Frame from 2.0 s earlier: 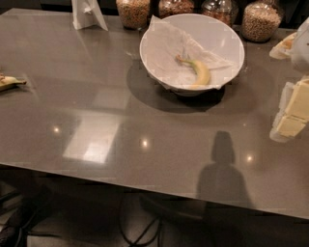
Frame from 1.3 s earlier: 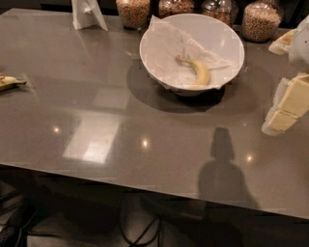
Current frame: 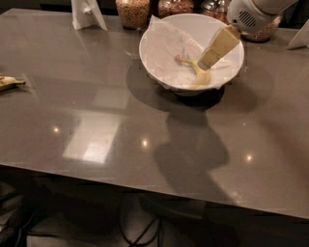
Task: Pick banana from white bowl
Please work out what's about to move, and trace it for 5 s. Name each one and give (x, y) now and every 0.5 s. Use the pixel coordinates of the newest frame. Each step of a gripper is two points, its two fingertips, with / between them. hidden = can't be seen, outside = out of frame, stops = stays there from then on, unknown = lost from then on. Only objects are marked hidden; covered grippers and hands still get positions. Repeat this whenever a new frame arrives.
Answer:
robot gripper: (203, 67)/(227, 23) (196, 66)/(221, 26) (183, 66)/(211, 33) (184, 65)/(211, 39) (189, 66)/(214, 44) (191, 70)/(217, 49) (192, 71)/(217, 53) (192, 74)/(217, 56) (193, 76)/(216, 58) (194, 77)/(215, 60) (195, 76)/(215, 62)

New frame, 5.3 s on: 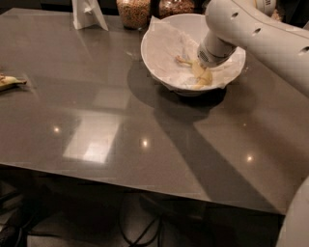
robot gripper: (196, 76)/(214, 63) (197, 75)/(211, 65) (201, 68)/(209, 62) (203, 57)/(206, 54) (200, 49)/(204, 47) (201, 49)/(206, 46) (197, 55)/(212, 44) (194, 62)/(218, 43) (194, 66)/(219, 48) (194, 70)/(219, 52) (193, 73)/(218, 56)

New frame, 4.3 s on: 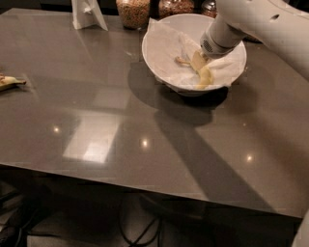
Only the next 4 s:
yellow banana: (202, 72) (202, 72) (202, 72) (202, 72) (204, 71) (205, 69) (206, 70) (207, 72) (208, 72)
robot gripper: (194, 69)/(219, 51) (193, 72)/(218, 55) (194, 75)/(218, 57) (196, 76)/(217, 59) (198, 76)/(216, 61) (201, 75)/(213, 65) (203, 77)/(213, 68) (205, 79)/(214, 70) (206, 80)/(214, 70)

